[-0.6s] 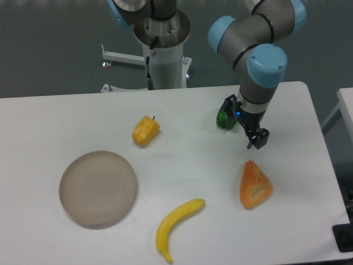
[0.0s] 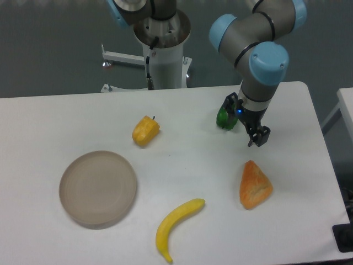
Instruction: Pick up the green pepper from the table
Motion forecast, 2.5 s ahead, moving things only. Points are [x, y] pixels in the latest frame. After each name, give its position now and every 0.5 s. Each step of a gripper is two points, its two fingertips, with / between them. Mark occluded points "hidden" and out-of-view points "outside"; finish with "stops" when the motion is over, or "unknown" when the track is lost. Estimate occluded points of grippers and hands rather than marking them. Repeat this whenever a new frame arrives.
green pepper: [228, 115] [228, 115] [228, 115] [230, 119] [232, 123] [235, 134]
gripper: [249, 146]/[230, 124] [257, 125]/[236, 105] [244, 119]/[222, 103] [238, 121]/[216, 107] [232, 120]/[230, 119] [240, 137]/[237, 136]

